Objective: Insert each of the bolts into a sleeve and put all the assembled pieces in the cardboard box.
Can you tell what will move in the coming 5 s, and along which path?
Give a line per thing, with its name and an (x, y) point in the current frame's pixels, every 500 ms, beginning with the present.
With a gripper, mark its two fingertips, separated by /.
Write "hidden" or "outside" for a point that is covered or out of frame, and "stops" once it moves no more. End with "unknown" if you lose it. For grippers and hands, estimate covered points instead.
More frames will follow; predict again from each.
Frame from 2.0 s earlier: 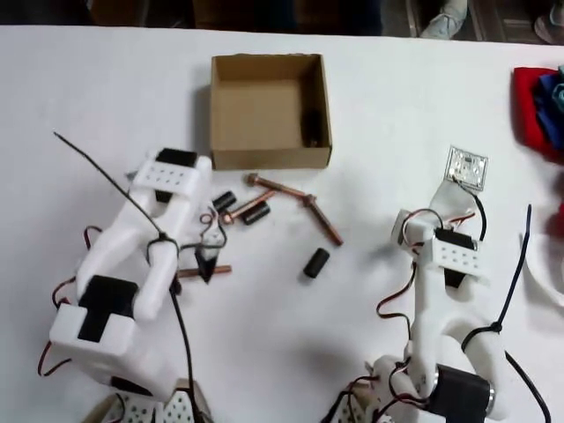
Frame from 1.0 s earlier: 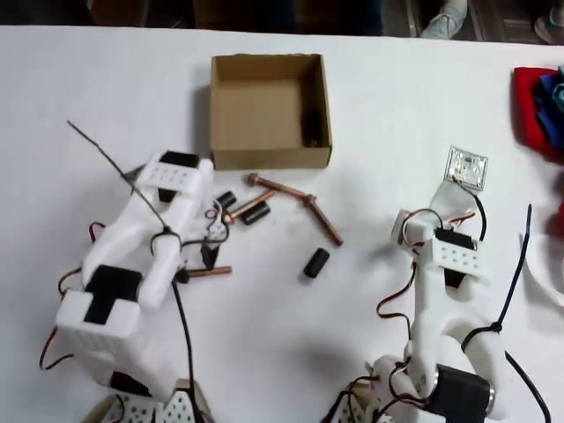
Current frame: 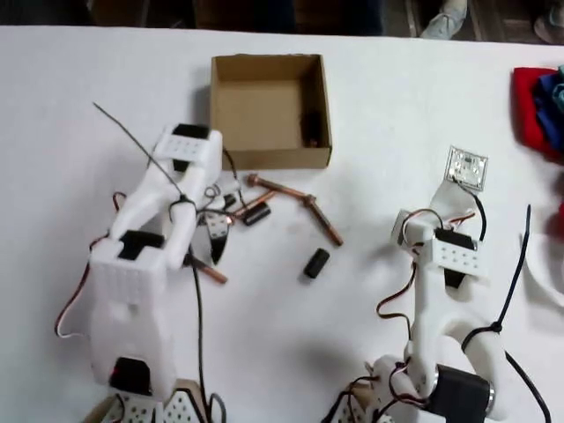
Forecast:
copper bolt: (203, 267) (202, 266) (202, 265) (201, 264) (202, 261) (203, 257) (204, 254) (204, 254) (189, 247) (184, 244) (186, 241)
left gripper: (215, 264)/(185, 264) (211, 262)/(181, 264) (207, 259)/(177, 263) (204, 256)/(174, 263) (203, 253)/(174, 254) (203, 250)/(175, 246) (203, 248)/(176, 240) (205, 248)/(181, 247) (194, 241)/(179, 238) (191, 238)/(179, 233) (195, 235)/(182, 230)

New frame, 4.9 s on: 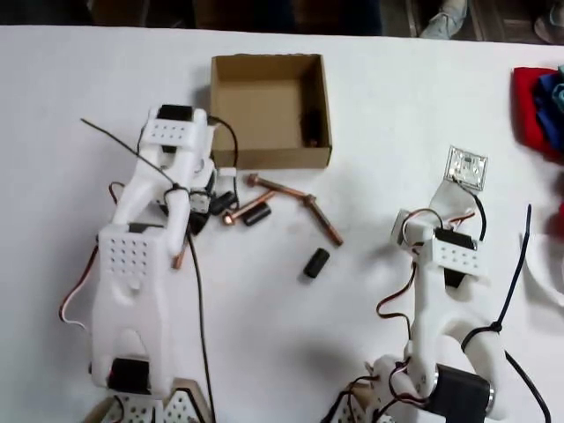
copper bolt: (186, 241) (187, 240) (196, 178) (244, 167) (293, 155) (312, 156) (319, 157) (315, 162) (314, 169) hidden hidden
left gripper: (195, 235)/(182, 230) (194, 233)/(182, 229) (203, 167)/(190, 165) (250, 162)/(238, 156) (298, 156)/(285, 148) (318, 155)/(306, 148) (325, 156)/(312, 149) (322, 162)/(309, 157) (321, 169)/(307, 164) (327, 178)/(310, 161) (299, 170)/(282, 148)
right gripper: (421, 250)/(436, 254) (421, 250)/(436, 254) (423, 241)/(438, 244) (365, 223)/(381, 223) (308, 205)/(324, 201) (308, 206)/(325, 202) (308, 206)/(325, 202) (308, 205)/(325, 199) (308, 204)/(325, 198) (311, 204)/(327, 198) (328, 202)/(345, 199)

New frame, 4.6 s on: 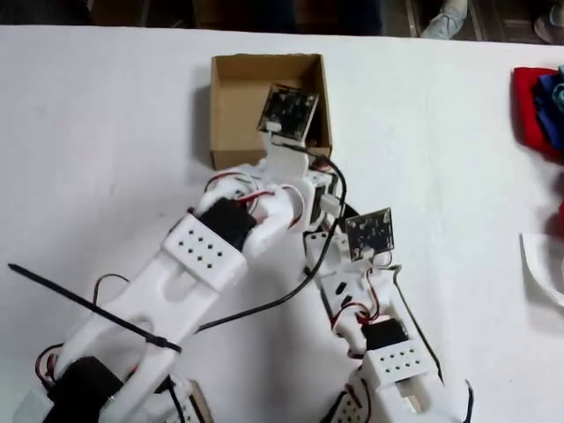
copper bolt: hidden hidden (364, 196) (349, 125) hidden hidden (298, 128) (298, 128) hidden (298, 128) (298, 128)
black sleeve: hidden hidden (363, 203) (349, 130) hidden hidden (296, 124) (296, 124) hidden (296, 124) (296, 124)
left gripper: (329, 180)/(311, 160) (292, 167)/(275, 145) (256, 154)/(238, 130) (160, 183)/(137, 175) (163, 203)/(140, 196) (163, 203)/(140, 196) (163, 203)/(140, 196) (151, 201)/(128, 195) (126, 193)/(101, 190) (122, 189)/(98, 186) (127, 188)/(103, 185)
right gripper: (311, 204)/(328, 198) (333, 201)/(350, 199) (354, 199)/(372, 199) (340, 130)/(358, 130) (313, 107)/(329, 106) (305, 116)/(323, 113) (297, 125)/(317, 120) (296, 131)/(318, 126) (287, 189)/(309, 182) (293, 248)/(315, 238) (300, 274)/(324, 263)

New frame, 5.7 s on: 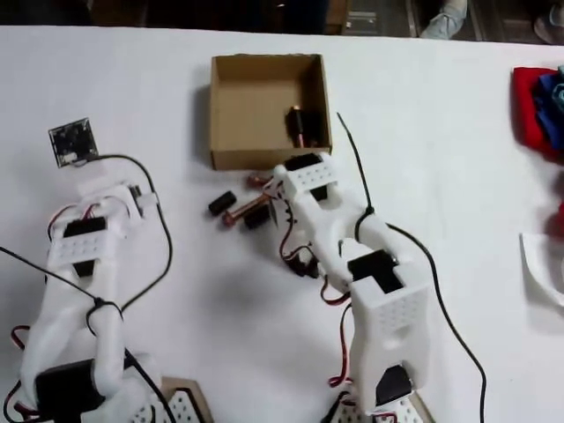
black sleeve: (316, 263) (316, 263) (315, 262) (317, 256) (359, 221) hidden hidden hidden hidden hidden hidden
copper bolt: (323, 219) (323, 219) (323, 219) (323, 219) (325, 219) (325, 219) (325, 219) (323, 223) (319, 228) stops
left gripper: (128, 188)/(104, 184) (128, 188)/(104, 184) (128, 188)/(104, 184) (129, 188)/(105, 184) (144, 192)/(120, 186) (248, 197)/(225, 191) (318, 206)/(294, 203) (323, 212)/(301, 212) (315, 213)/(295, 218) (309, 214)/(292, 222) (309, 220)/(291, 228)
right gripper: (301, 274)/(324, 263) (301, 268)/(325, 260) (301, 264)/(324, 258) (310, 267)/(325, 261) (352, 231)/(368, 228) (427, 234)/(443, 237) (464, 265)/(479, 271) (471, 268)/(486, 275) stops

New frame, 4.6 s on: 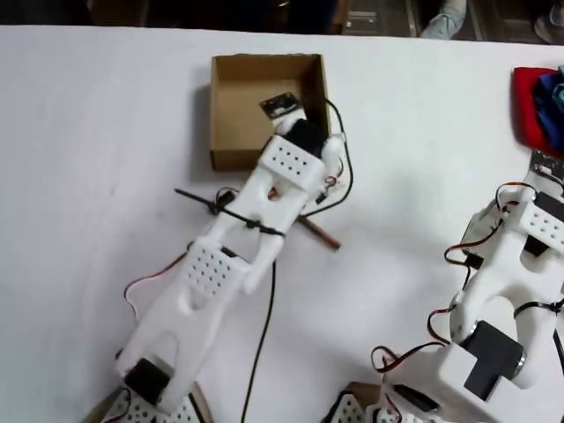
copper bolt: (316, 231) (316, 231) (316, 231) (311, 235) (293, 238) (296, 193) (311, 187) (309, 167) (306, 145) (319, 146) (340, 162)
left gripper: (309, 214)/(292, 222) (309, 222)/(291, 229) (305, 219)/(288, 228) (305, 224)/(293, 230) (293, 227)/(281, 229) (302, 182)/(290, 180) (320, 172)/(307, 170) (315, 154)/(302, 150) (309, 134)/(295, 129) (323, 137)/(306, 131) (347, 153)/(333, 146)
right gripper: (472, 265)/(486, 272) (472, 265)/(486, 272) (472, 265)/(486, 272) (472, 265)/(486, 272) (472, 265)/(486, 272) (464, 267)/(479, 274) (427, 234)/(443, 237) (383, 212)/(401, 212) (347, 198)/(365, 196) (338, 193)/(359, 190) (338, 193)/(358, 190)

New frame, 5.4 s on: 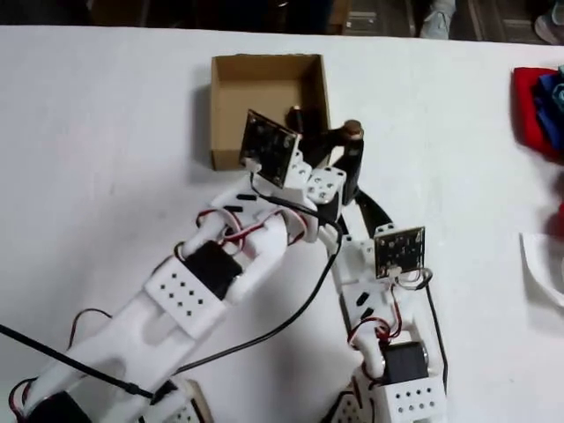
black sleeve: (348, 190) (348, 190) (347, 191) (346, 192) (346, 193) (343, 173) (340, 139) (336, 105) hidden hidden hidden
copper bolt: (351, 150) (354, 152) (355, 157) (351, 171) (347, 185) (343, 170) (340, 135) (336, 101) hidden hidden hidden
left gripper: (359, 138)/(345, 132) (362, 141)/(348, 135) (364, 147)/(349, 140) (358, 168)/(339, 153) (352, 189)/(329, 167) (316, 207)/(289, 181) (261, 222)/(229, 196) (205, 237)/(168, 210) (193, 243)/(155, 217) (193, 246)/(154, 222) (192, 249)/(153, 227)
right gripper: (338, 193)/(358, 190) (338, 193)/(357, 190) (337, 193)/(357, 190) (337, 193)/(356, 191) (337, 194)/(355, 191) (335, 174)/(353, 172) (332, 142)/(349, 139) (328, 109)/(345, 106) (312, 110)/(331, 106) (293, 119)/(314, 114) (274, 129)/(297, 122)

